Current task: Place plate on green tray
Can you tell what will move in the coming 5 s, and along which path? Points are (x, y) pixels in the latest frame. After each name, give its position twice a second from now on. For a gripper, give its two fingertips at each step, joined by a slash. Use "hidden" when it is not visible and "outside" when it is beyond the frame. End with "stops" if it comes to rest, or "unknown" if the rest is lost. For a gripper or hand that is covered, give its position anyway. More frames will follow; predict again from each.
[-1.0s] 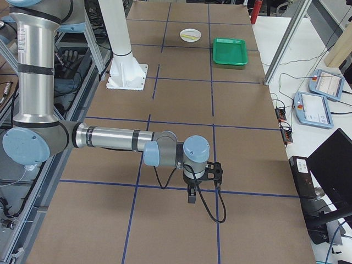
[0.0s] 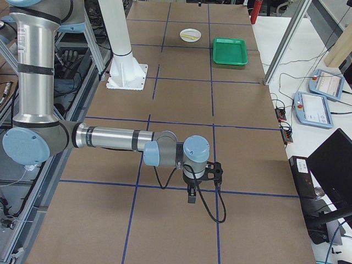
white plate with yellow utensil: (190, 35) (190, 35) (190, 35) (190, 35) (190, 36) (189, 35) (192, 36) (210, 42) (218, 45) (225, 48) (232, 51)
right gripper: (200, 7)/(200, 4) (199, 21)/(200, 19) (197, 26)/(198, 24) (195, 31)/(196, 29) (193, 32)/(193, 31) (192, 32)/(192, 31) (194, 32)/(194, 31) (210, 37)/(210, 36) (218, 39)/(216, 37) (225, 40)/(222, 38) (231, 40)/(226, 38)

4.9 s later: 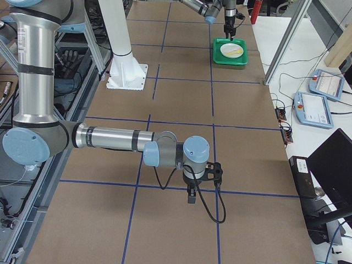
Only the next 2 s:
right gripper: (232, 41)/(227, 38) (224, 33)/(221, 31) outside outside outside

